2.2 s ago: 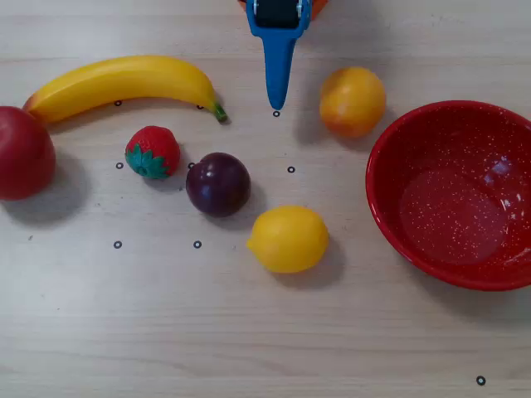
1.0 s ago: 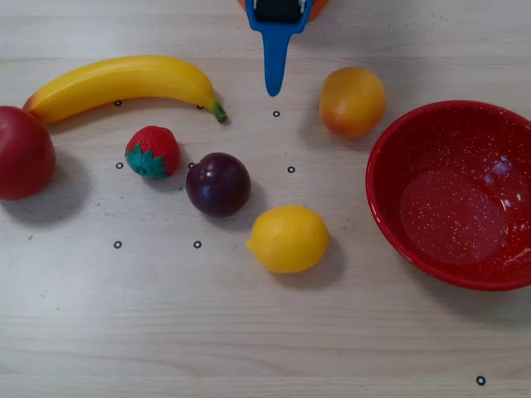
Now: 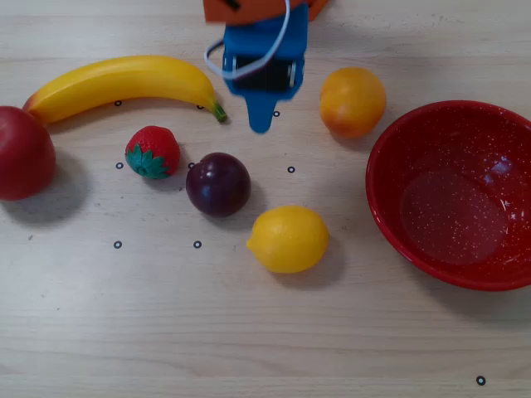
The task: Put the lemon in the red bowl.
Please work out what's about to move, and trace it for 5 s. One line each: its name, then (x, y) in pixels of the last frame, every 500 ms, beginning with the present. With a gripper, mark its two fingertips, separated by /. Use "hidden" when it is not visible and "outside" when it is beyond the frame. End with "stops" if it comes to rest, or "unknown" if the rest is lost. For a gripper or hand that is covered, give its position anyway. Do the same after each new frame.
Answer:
yellow lemon: (289, 240) (289, 240) (289, 240) (289, 240) (289, 240) (289, 240) (289, 240) (289, 240) (288, 238) (286, 237) (287, 224)
blue gripper: (260, 131)/(261, 121) (272, 192)/(273, 150) (285, 253)/(286, 178) (288, 294)/(290, 197) (288, 312)/(290, 207) (288, 322)/(290, 214) (288, 321)/(291, 215) (287, 316)/(291, 216) (286, 307)/(291, 216) (286, 299)/(291, 216) (288, 282)/(293, 206)

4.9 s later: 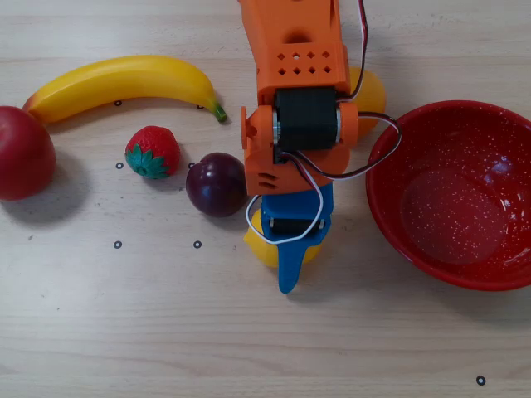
yellow lemon: (285, 235) (295, 178) (305, 120) (445, 78) (489, 143) (487, 186) (485, 229) (488, 234) stops
blue gripper: (285, 292)/(291, 216) (297, 243)/(299, 166) (308, 193)/(306, 115) (481, 137)/(426, 78) (529, 180)/(461, 144) (528, 188)/(470, 156) (524, 196)/(479, 168) (441, 154)/(413, 130) (337, 100)/(328, 80) (286, 91)/(286, 75) (271, 111)/(272, 101)

